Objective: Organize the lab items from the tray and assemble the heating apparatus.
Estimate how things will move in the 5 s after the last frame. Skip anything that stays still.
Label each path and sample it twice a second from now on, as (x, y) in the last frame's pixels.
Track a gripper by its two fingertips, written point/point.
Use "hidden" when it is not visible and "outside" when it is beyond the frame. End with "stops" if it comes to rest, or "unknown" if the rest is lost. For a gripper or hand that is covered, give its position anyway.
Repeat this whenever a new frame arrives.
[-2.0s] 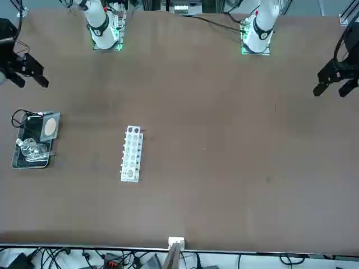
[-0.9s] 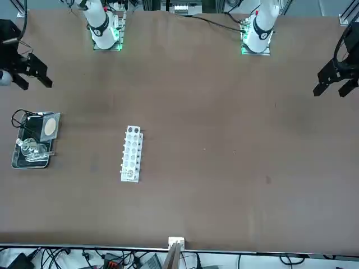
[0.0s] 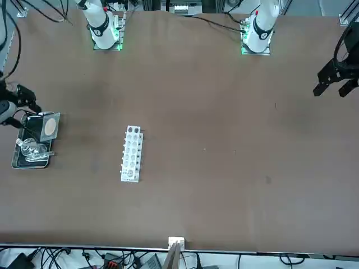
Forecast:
left gripper: (40, 111)/(21, 127) (34, 120)/(22, 143) (36, 126)/(26, 150) (40, 132)/(32, 154) (44, 137)/(37, 157) (47, 141)/(43, 159) (51, 143)/(48, 160) (54, 144)/(52, 160) (56, 145)/(53, 160) stops

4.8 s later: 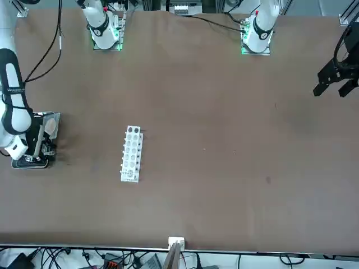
clear glass test tube: (40, 156) (40, 156) (40, 156) (41, 155) (42, 155) (41, 154) (38, 155) (29, 157) (28, 153) (45, 156) (71, 161)
left gripper: (56, 146)/(54, 159) (57, 147)/(54, 158) (57, 148)/(54, 157) (56, 149)/(55, 157) (56, 150)/(55, 156) (54, 151)/(53, 156) (50, 151)/(49, 156) (39, 154)/(38, 160) (41, 152)/(38, 161) (56, 153)/(51, 163) (78, 158)/(74, 168)

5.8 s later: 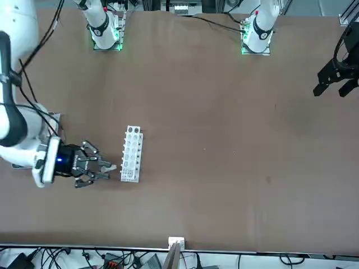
clear glass test tube: (109, 169) (117, 171) (124, 173) (124, 172) (123, 172) (123, 172) (123, 171) (124, 171) (124, 170) stops
left gripper: (111, 165)/(109, 176) (119, 166)/(117, 177) (125, 167)/(123, 178) (124, 167)/(122, 177) (124, 167)/(122, 177) (123, 166)/(122, 177) (124, 166)/(122, 176) (125, 165)/(123, 175) (125, 164)/(123, 174) (127, 163)/(126, 173) (127, 163)/(126, 173)

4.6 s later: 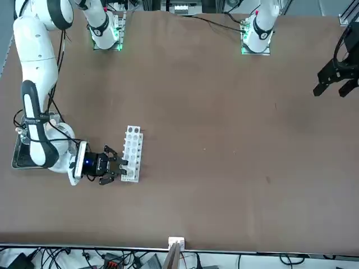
left gripper: (127, 163)/(126, 173) (127, 163)/(126, 173) (127, 161)/(125, 175) (125, 157)/(122, 179) (112, 157)/(110, 180) (97, 157)/(94, 181) (80, 156)/(77, 180) (59, 152)/(55, 175) (39, 145)/(32, 165) (27, 143)/(19, 156) (19, 144)/(15, 152)

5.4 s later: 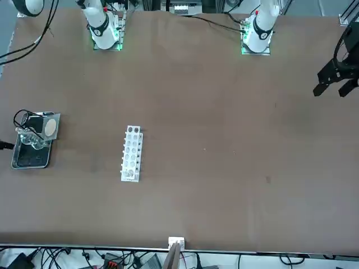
left gripper: (13, 146)/(12, 148) (15, 145)/(14, 148) (16, 145)/(15, 147) (18, 143)/(17, 145) (22, 140)/(21, 143) (24, 137)/(24, 140) (26, 136)/(26, 138) (27, 134)/(26, 138) stops

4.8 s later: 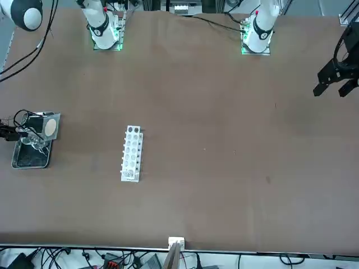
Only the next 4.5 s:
glass alcohol lamp: (27, 136) (27, 136) (27, 136) (27, 136) (27, 136) (27, 136) (26, 138) (25, 140) (22, 143) (18, 147)
clear glass funnel: (39, 143) (39, 143) (39, 143) (39, 143) (39, 144) (38, 144) (37, 145) (36, 147) (35, 149) (39, 156)
left gripper: (28, 133)/(27, 136) (28, 133)/(28, 136) (29, 132)/(29, 136) (30, 132)/(29, 135) (30, 132)/(29, 135) (29, 132)/(29, 135) (27, 133)/(27, 137) (26, 136)/(25, 139) (23, 138)/(22, 142) (18, 142)/(18, 145)

